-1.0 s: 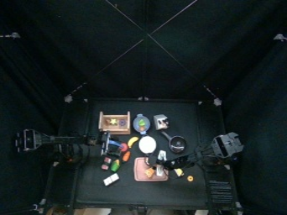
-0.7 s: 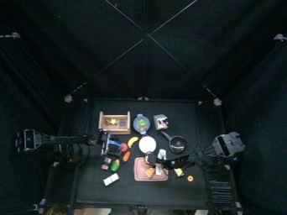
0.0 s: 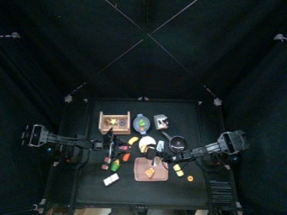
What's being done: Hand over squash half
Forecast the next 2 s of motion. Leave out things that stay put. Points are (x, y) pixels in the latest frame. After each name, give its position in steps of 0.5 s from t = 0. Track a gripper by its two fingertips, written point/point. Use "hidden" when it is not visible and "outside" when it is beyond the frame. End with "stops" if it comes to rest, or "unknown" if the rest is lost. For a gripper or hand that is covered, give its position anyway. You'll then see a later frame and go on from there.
left gripper: (131, 145)/(130, 152) (138, 145)/(136, 157) (141, 142)/(139, 155) (142, 144)/(140, 153) (143, 145)/(142, 152)

